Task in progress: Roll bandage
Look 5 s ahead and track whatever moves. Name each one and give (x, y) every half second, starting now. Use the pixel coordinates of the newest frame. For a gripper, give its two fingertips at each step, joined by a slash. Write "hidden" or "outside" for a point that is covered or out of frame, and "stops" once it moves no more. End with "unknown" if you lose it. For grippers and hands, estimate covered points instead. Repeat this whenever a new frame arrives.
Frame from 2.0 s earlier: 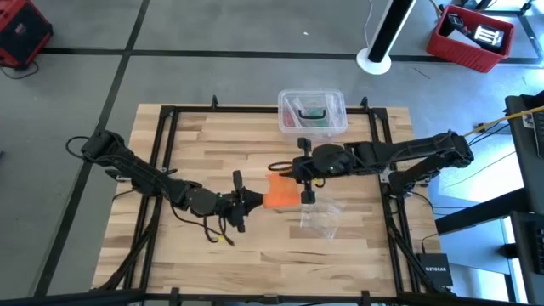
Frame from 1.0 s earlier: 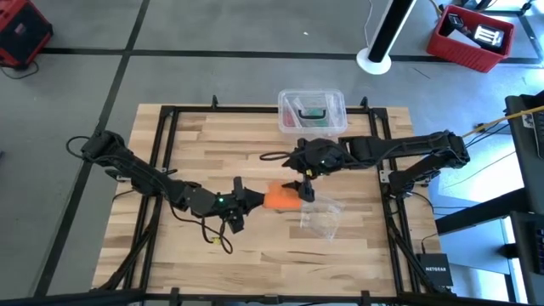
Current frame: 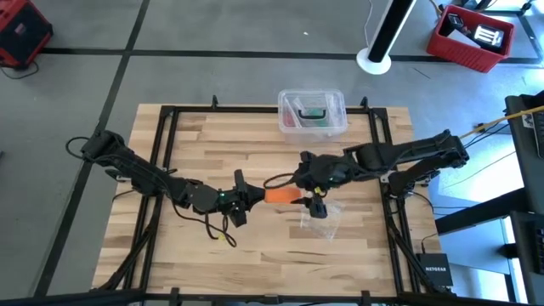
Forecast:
orange bandage: (281, 196) (280, 198) (278, 200) (276, 201) (275, 203) (271, 207) stops
clear plastic bag: (321, 218) (321, 218) (321, 218) (321, 218) (321, 218) (321, 218) (321, 217) (318, 216) (318, 215) (312, 211) (301, 207)
robot's left gripper: (270, 194)/(270, 194) (270, 194)/(270, 195) (270, 195)/(270, 195) (269, 194)/(269, 195) (254, 198)/(256, 206) (245, 204)/(247, 212) (246, 203)/(248, 211) (271, 196)/(274, 203) (279, 191)/(281, 198) (279, 190)/(281, 198) (282, 190)/(285, 196)
robot's right gripper: (292, 203)/(290, 184) (285, 213)/(282, 196) (283, 211)/(282, 205) (284, 208)/(283, 202) (283, 206)/(283, 201) (272, 217)/(271, 207) (280, 220)/(278, 202) (323, 212)/(324, 195) (319, 203)/(321, 194) (317, 197)/(317, 196) (303, 193)/(303, 193)

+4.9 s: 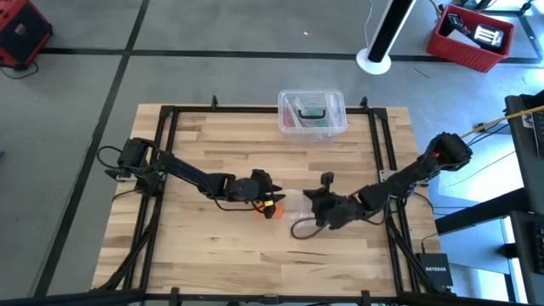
clear plastic bag: (301, 207) (300, 207) (299, 207) (298, 211) (298, 212) (295, 221) (295, 221) (294, 221) (294, 220) (297, 215) (301, 211)
robot's left gripper: (282, 190)/(285, 196) (284, 199)/(286, 206) (288, 191)/(290, 198) (289, 193)/(289, 194) (289, 199)/(289, 199) (287, 207)/(287, 207) (287, 207)/(287, 207) (286, 200)/(287, 206) stops
robot's right gripper: (304, 192)/(304, 192) (305, 193)/(305, 193) (304, 193)/(304, 193) (303, 197)/(303, 196) (302, 205)/(303, 194) (291, 209)/(290, 201) (290, 206)/(289, 205) (290, 204)/(290, 203) (289, 204)/(289, 202) (290, 203)/(290, 201) (317, 199)/(317, 197)

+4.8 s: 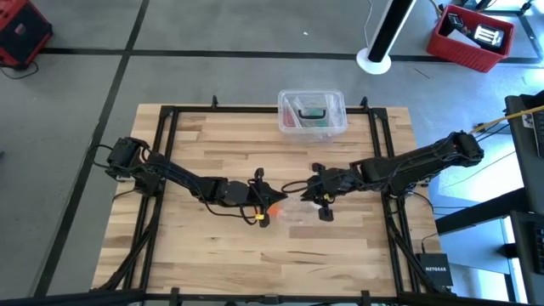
robot's right gripper: (302, 201)/(302, 199) (327, 198)/(327, 196) (313, 199)/(311, 187) (305, 204)/(304, 194) (304, 206)/(302, 195) (303, 203)/(301, 193) (301, 205)/(299, 194) (305, 208)/(303, 198) (304, 210)/(302, 200) (306, 207)/(305, 202) (302, 208)/(300, 194)

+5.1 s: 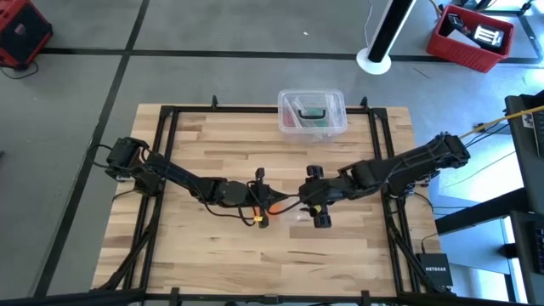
clear plastic bag: (296, 209) (296, 210) (295, 211) (294, 207) (291, 203) (290, 202) (289, 201) (287, 201) (282, 192) (268, 190) (266, 190)
robot's left gripper: (288, 197)/(288, 197) (288, 197)/(288, 197) (288, 197)/(288, 197) (280, 185)/(280, 190) (287, 187)/(288, 195) (286, 187)/(287, 195) (284, 191)/(285, 199) (284, 194)/(285, 197) (279, 168)/(279, 168) (258, 179)/(258, 179) (258, 186)/(258, 186)
robot's right gripper: (301, 209)/(300, 194) (303, 211)/(302, 198) (301, 213)/(300, 201) (298, 201)/(298, 200) (288, 198)/(288, 198) (288, 198)/(288, 198) (288, 198)/(287, 198) (286, 199)/(286, 198) (284, 202)/(284, 202) (270, 207)/(270, 207) (265, 213)/(265, 207)

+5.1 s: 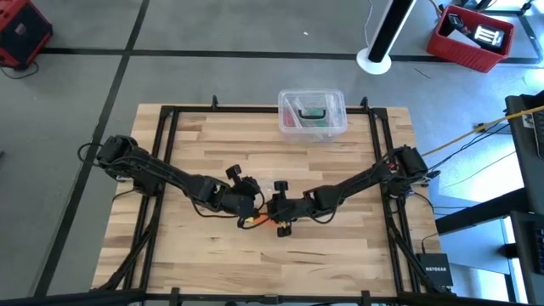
orange bandage: (266, 219) (267, 218) (263, 218) (262, 218) (273, 226) (274, 218) (271, 218) (267, 221) (266, 219) (267, 210) (271, 209)
clear plastic bag: (266, 190) (266, 187) (265, 186) (261, 176) (263, 184) (266, 190) (266, 190) (265, 188) (263, 186) (263, 183) (267, 182)
robot's left gripper: (258, 186)/(258, 186) (258, 186)/(258, 187) (258, 188)/(258, 188) (258, 189)/(258, 189) (258, 189)/(258, 189) (261, 201)/(261, 202) (266, 209)/(266, 209) (265, 214)/(265, 214) (265, 213)/(265, 213) (267, 213)/(267, 213) (263, 203)/(263, 203)
robot's right gripper: (265, 213)/(265, 204) (270, 218)/(269, 204) (264, 227)/(264, 213) (259, 224)/(259, 211) (266, 228)/(266, 223) (269, 222)/(269, 217) (262, 222)/(261, 217) (256, 228)/(255, 225) (262, 219)/(261, 215) (268, 200)/(269, 196) (267, 208)/(268, 205)

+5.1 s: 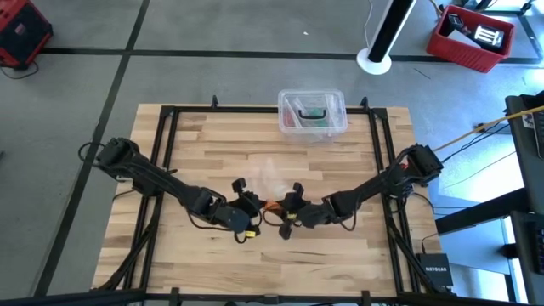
orange bandage: (271, 208) (273, 207) (271, 204) (275, 207) (279, 207) (285, 207) (287, 204) (286, 202) (284, 201) (285, 205) (285, 207)
clear plastic bag: (268, 182) (269, 184) (265, 190) (269, 204) (274, 209) (277, 209) (276, 206) (276, 204) (275, 204) (277, 207) (279, 210)
robot's left gripper: (266, 204)/(266, 204) (269, 209)/(269, 209) (270, 210)/(270, 210) (277, 221)/(277, 221) (283, 225)/(283, 225) (287, 220)/(287, 220) (287, 210)/(287, 210) (286, 212)/(286, 212) stops
robot's right gripper: (267, 206)/(269, 202) (269, 205)/(271, 202) (270, 201)/(271, 198) (264, 207)/(266, 203) (265, 215)/(268, 202) (272, 212)/(275, 197) (272, 203)/(277, 189) (272, 211)/(275, 196) (279, 204)/(282, 189) (301, 204)/(304, 188) (301, 222)/(303, 204)

